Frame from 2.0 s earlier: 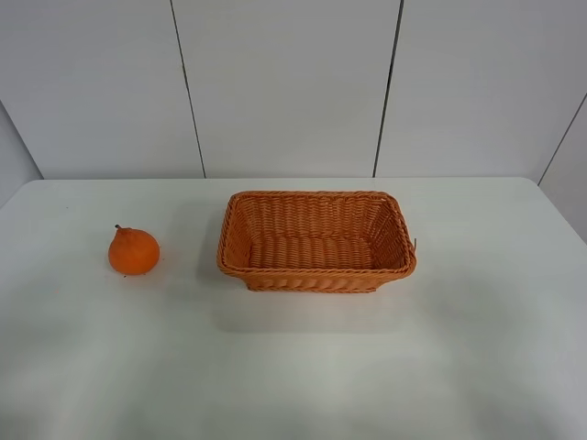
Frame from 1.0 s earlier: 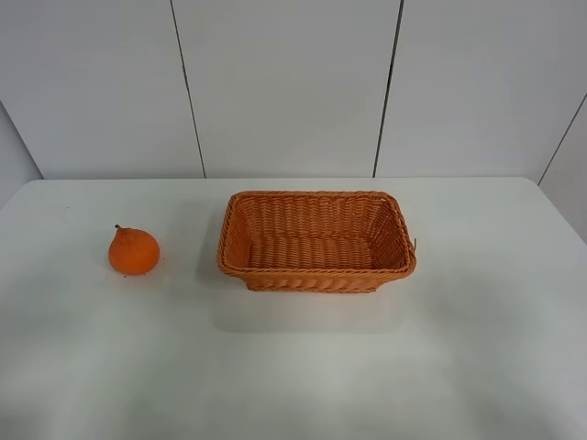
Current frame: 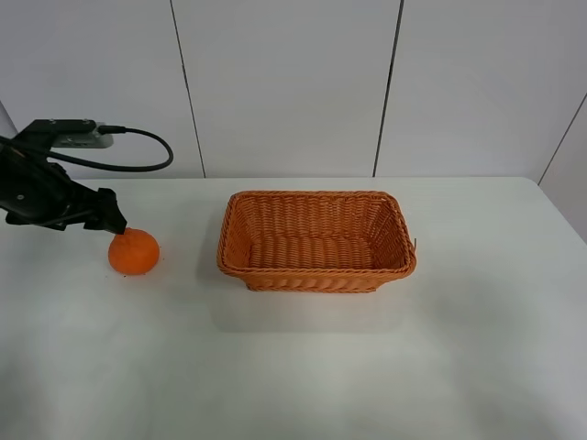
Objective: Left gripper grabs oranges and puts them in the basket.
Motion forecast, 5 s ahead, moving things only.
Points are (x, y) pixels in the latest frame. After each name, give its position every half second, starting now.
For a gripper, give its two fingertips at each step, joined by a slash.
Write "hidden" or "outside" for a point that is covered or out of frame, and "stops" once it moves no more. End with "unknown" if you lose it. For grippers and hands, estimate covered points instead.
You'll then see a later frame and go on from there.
orange with stem: (134, 251) (134, 251) (134, 251) (136, 252) (125, 227) (124, 190) (184, 188) (264, 202) (306, 221) (304, 239) (304, 241)
left gripper: (122, 232)/(63, 229) (148, 246)/(97, 244) (153, 257)/(109, 253) (136, 255)/(121, 242) (122, 229)/(110, 217) (121, 194)/(106, 180) (180, 192)/(167, 178) (261, 204)/(250, 190) (302, 221)/(293, 208) (302, 240)/(292, 227) (304, 241)/(290, 228)

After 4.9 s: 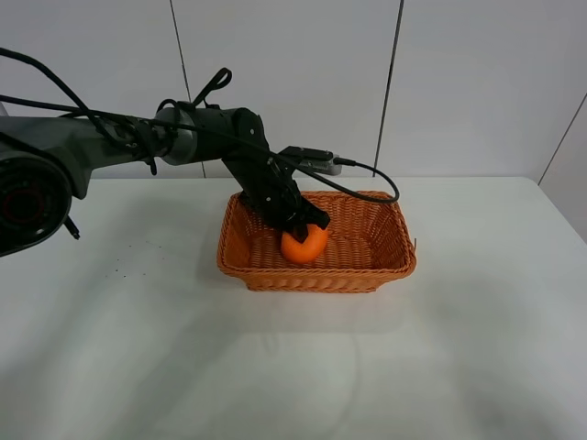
left gripper: (302, 242)/(292, 228) (311, 239)/(284, 226) (307, 213)/(267, 199) (253, 176)/(210, 160) (158, 153)/(111, 142) (92, 145)/(41, 140) outside outside outside outside outside

